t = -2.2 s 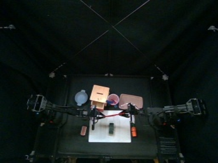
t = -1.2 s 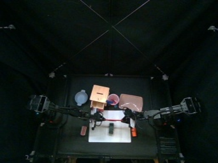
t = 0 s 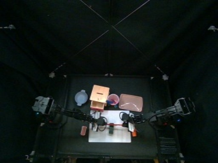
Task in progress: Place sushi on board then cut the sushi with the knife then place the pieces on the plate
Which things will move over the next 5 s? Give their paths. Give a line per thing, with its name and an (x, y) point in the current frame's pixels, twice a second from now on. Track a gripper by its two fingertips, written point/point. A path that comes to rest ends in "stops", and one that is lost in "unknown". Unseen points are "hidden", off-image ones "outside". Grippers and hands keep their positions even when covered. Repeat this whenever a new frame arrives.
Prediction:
dark green sushi piece: (111, 125) (111, 125) (111, 125) (111, 125) (111, 125) (111, 124) (111, 124) (111, 120) (111, 118) stops
robot's left gripper: (106, 124)/(106, 127) (107, 124)/(106, 126) (107, 124)/(106, 127) (106, 124)/(106, 127) (106, 125)/(106, 127) (106, 125)/(106, 127) (107, 125)/(106, 127) (107, 120)/(106, 122) (106, 123)/(105, 125) (106, 127)/(105, 129) (106, 127)/(105, 130)
robot's right gripper: (122, 127)/(123, 125) (122, 127)/(123, 125) (122, 127)/(122, 125) (122, 127)/(122, 125) (122, 126)/(122, 124) (122, 126)/(122, 124) (122, 126)/(122, 124) (120, 121)/(120, 119) (121, 125)/(121, 123) (122, 131)/(122, 129) (122, 132)/(122, 130)

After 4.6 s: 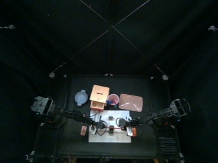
robot's right gripper: (122, 131)/(122, 129) (122, 131)/(122, 129) (122, 130)/(122, 128) (122, 131)/(122, 129) (120, 127)/(120, 125) (120, 125)/(120, 123) (121, 131)/(121, 129) stops

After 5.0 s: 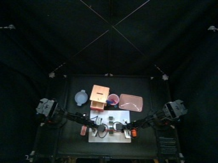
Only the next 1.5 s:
robot's left gripper: (105, 130)/(105, 132) (106, 128)/(105, 130) (106, 127)/(105, 129) (109, 123)/(107, 127)

